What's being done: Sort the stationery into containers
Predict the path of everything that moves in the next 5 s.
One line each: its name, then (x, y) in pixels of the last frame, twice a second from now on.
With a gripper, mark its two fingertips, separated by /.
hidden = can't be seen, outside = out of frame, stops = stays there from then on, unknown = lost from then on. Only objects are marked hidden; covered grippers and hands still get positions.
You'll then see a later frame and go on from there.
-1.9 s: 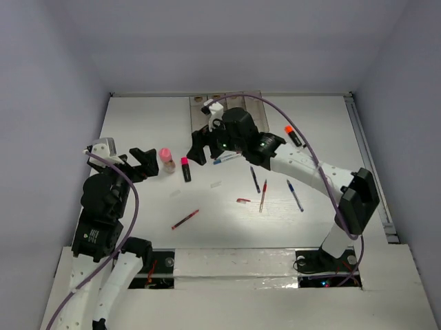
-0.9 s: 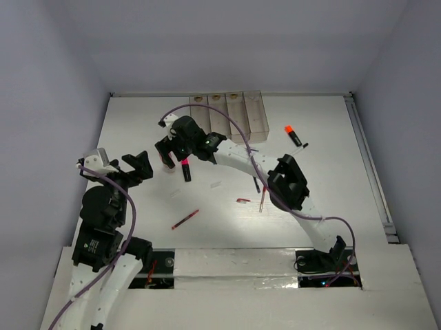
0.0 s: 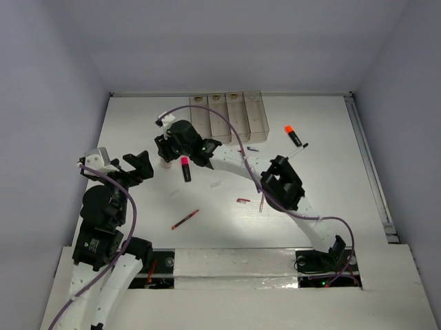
pink-capped bottle: (165, 155) (243, 76) (256, 88) (256, 98) (254, 101) (255, 102) (256, 102) (256, 102) (256, 102) (256, 102) hidden
pink highlighter: (186, 169) (186, 169) (186, 169) (186, 169) (186, 169) (186, 169) (186, 169) (191, 152) (200, 123) (203, 113) (201, 128)
robot's left gripper: (118, 158)/(146, 150) (121, 156)/(150, 150) (125, 155)/(153, 149) (127, 155)/(155, 149) (127, 155)/(155, 149) (126, 155)/(154, 150) (123, 156)/(152, 151) (125, 156)/(153, 152) (125, 156)/(153, 152) (127, 156)/(156, 151) (129, 155)/(157, 151)
robot's right gripper: (161, 150)/(168, 144) (237, 73)/(248, 72) (254, 85)/(264, 83) (253, 91)/(263, 89) (249, 95)/(264, 93) (219, 136)/(222, 134) (181, 170)/(192, 161) (184, 163)/(188, 161) (187, 126)/(191, 124) (201, 108)/(205, 108) (213, 115)/(220, 114)

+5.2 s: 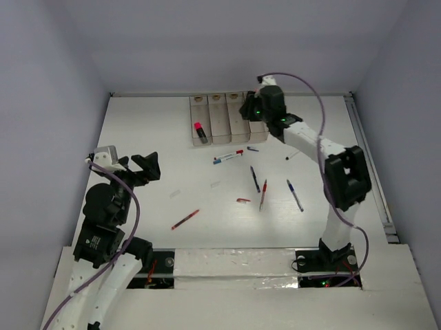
orange highlighter: hidden (293, 136) (293, 136) (283, 131) (237, 111) (205, 115) (200, 125) (200, 124) (204, 121) stops
black-capped white marker: (297, 151) (297, 151) (297, 151) (297, 151) (297, 151) hidden hidden (297, 151) (297, 151) (298, 151) (283, 140)
robot's left gripper: (128, 156)/(156, 152) (132, 158)/(160, 157) (134, 159)/(161, 160) (135, 159)/(162, 159) (137, 158)/(165, 158) (138, 158)/(166, 158) (138, 158)/(166, 158) (135, 159)/(162, 160) stops
robot's right gripper: (242, 109)/(248, 109) (290, 124)/(301, 125) (290, 136)/(302, 134) (290, 130)/(295, 130) (237, 106)/(242, 105) (202, 112)/(206, 112) (199, 113)/(209, 113) (293, 125)/(306, 131) (298, 148)/(310, 153) (301, 147)/(302, 148) (300, 138)/(302, 139)

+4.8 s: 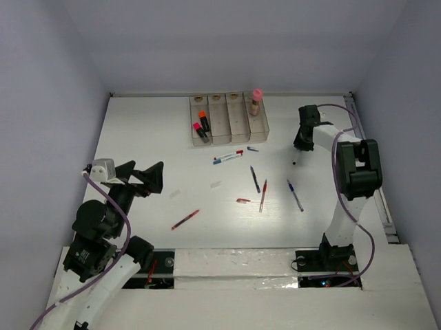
black-capped white marker: (298, 151) (259, 122) (237, 104) hidden hidden (243, 129) (243, 129) hidden (243, 129) hidden hidden
blue-capped white marker: (227, 159) (227, 159) (227, 159) (227, 159) (227, 159) (227, 159) (228, 159) (233, 161) (235, 162) (237, 161) (235, 139)
robot's right gripper: (301, 148)/(303, 148) (267, 112)/(269, 112) (234, 100)/(236, 100) (229, 110)/(240, 109) (226, 150)/(239, 150) (229, 150)/(242, 156) (232, 153)/(243, 156) (234, 155)/(238, 155) (234, 156)/(241, 156) (236, 160)/(238, 160) (236, 123)/(237, 123)

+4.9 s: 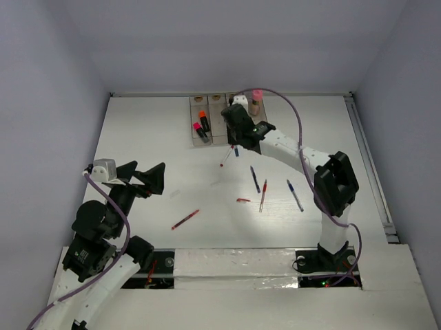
blue-capped white marker: (235, 141) (237, 133) (234, 128) stops
red-capped white marker: (228, 155) (228, 155) (228, 155) (228, 155) (228, 154) (231, 156) (235, 146) (235, 127) (239, 129) (240, 125) (240, 125)
robot's left gripper: (136, 160)/(164, 162) (137, 159)/(165, 160) (136, 159)/(164, 159) (137, 159)/(165, 160) (138, 159)/(165, 160) (138, 159)/(166, 160) (138, 159)/(166, 160) (140, 159)/(167, 159) (140, 158)/(168, 159) (139, 158)/(166, 157) (149, 157)/(175, 157)
robot's right gripper: (235, 136)/(237, 135) (241, 101)/(243, 101) (232, 106)/(245, 105) (224, 145)/(238, 143) (224, 153)/(234, 153) (233, 156)/(235, 156) (235, 150)/(237, 150) (239, 113)/(240, 113) (234, 108)/(242, 107) (238, 131)/(244, 130) (254, 167)/(258, 166)

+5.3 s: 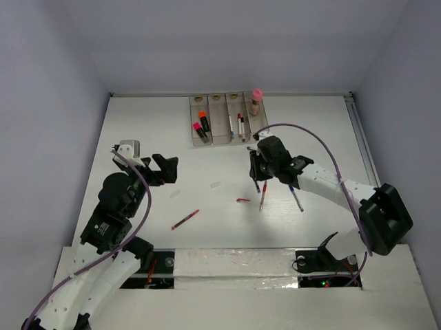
clear pen with red grip: (263, 196) (263, 196) (263, 196) (264, 196) (269, 196) (258, 186) (228, 166) (219, 164) (214, 168) (209, 164) (203, 159)
robot's left gripper: (150, 157)/(177, 157) (146, 157)/(173, 155) (149, 157)/(175, 156) (150, 157)/(177, 157) (155, 158)/(181, 159) (192, 165)/(203, 168) (220, 179)/(228, 182) (221, 171)/(227, 172) (220, 173)/(221, 173) (213, 173)/(214, 173) (207, 165)/(208, 166)
robot's right gripper: (250, 175)/(254, 174) (228, 200)/(233, 196) (263, 180)/(267, 179) (265, 184)/(270, 184) (267, 185)/(268, 185) (267, 163)/(268, 163) (226, 152)/(227, 152) (217, 151)/(217, 150) (214, 153)/(215, 153) (232, 164)/(239, 160) (240, 196)/(247, 191)

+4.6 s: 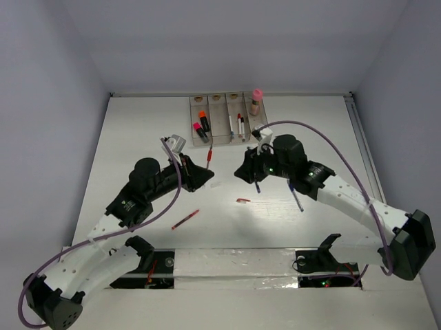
clear pen with red grip: (208, 164) (202, 158) (198, 154) (195, 155) (197, 162) (203, 171) (207, 174) (207, 170) (206, 169) (207, 166) (207, 164)
red pen cap: (243, 200) (243, 200) (244, 200) (245, 199) (235, 183) (220, 156) (210, 141) (208, 145) stops
robot's left gripper: (212, 171)/(213, 172) (206, 164)/(207, 165) (203, 161)/(204, 162) (201, 160)/(202, 161) (204, 176)/(205, 177) (212, 183)/(214, 184) (211, 178)/(213, 179) (211, 175)/(212, 176) (211, 174)/(212, 174) (211, 170)/(212, 170) (209, 170)/(211, 170)
robot's right gripper: (234, 173)/(240, 168) (238, 197)/(246, 191) (237, 202)/(245, 195) (240, 197)/(241, 197) (231, 171)/(232, 171) (217, 136)/(218, 136) (210, 135)/(211, 135) (208, 137)/(209, 137) (208, 140)/(209, 139) (206, 141)/(207, 141) (207, 143)/(207, 143)

